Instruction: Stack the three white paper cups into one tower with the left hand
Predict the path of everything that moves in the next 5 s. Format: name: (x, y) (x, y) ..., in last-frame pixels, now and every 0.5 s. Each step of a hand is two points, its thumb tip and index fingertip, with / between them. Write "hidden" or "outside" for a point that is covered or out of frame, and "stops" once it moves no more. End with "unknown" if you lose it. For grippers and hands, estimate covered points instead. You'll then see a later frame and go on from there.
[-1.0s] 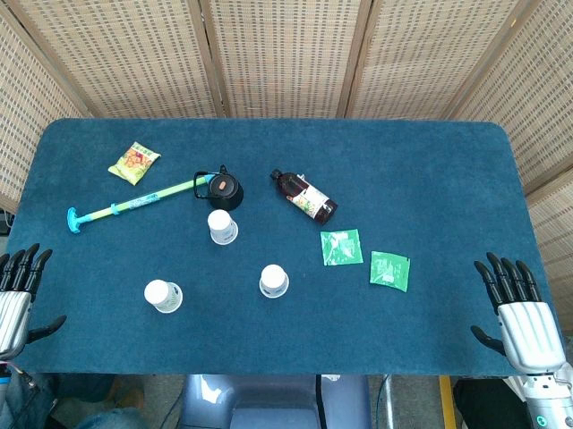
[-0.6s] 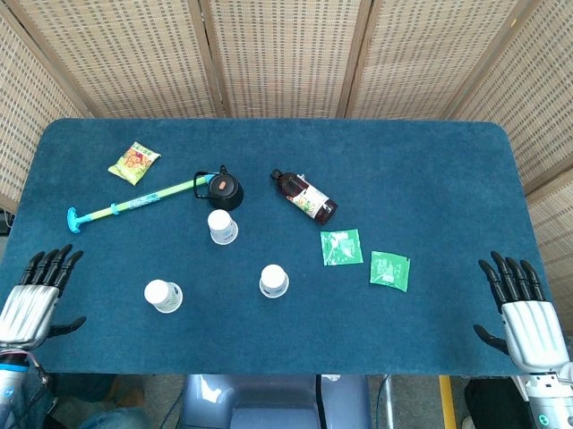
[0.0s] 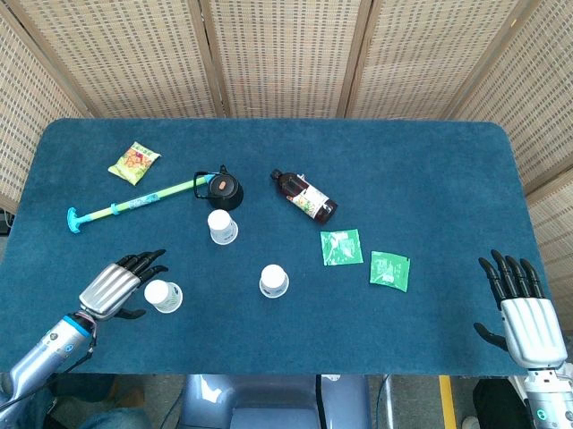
white paper cup: (163, 296) (163, 298) (183, 276) (249, 262) (279, 268) (276, 270) (272, 270) (272, 278) stops
left robot hand: (145, 312)/(167, 269) (150, 309)/(168, 276) (168, 290)/(184, 257) (235, 272)/(257, 241) (269, 276)/(292, 246) (268, 278)/(291, 249) (262, 278)/(286, 250) (256, 265)/(294, 212) (221, 228)/(243, 181) (207, 236)/(223, 194) (211, 239)/(225, 199)
right robot hand: (475, 324)/(479, 258) (475, 324)/(481, 258) (477, 321)/(484, 255) (483, 313)/(494, 247) (489, 310)/(502, 244) stops

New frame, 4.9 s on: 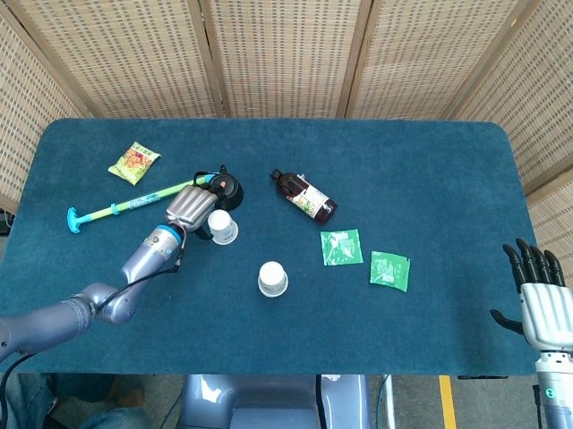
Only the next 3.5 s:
white paper cup: (222, 227) (221, 232) (224, 227) (254, 244) (261, 262) (268, 268) (272, 276) (273, 278)
left robot hand: (210, 238)/(225, 196) (215, 243)/(228, 214) (218, 237)/(228, 211) (242, 256)/(258, 226) (250, 275)/(270, 246) (259, 280)/(279, 252) (257, 288)/(297, 238) (204, 268)/(227, 206)

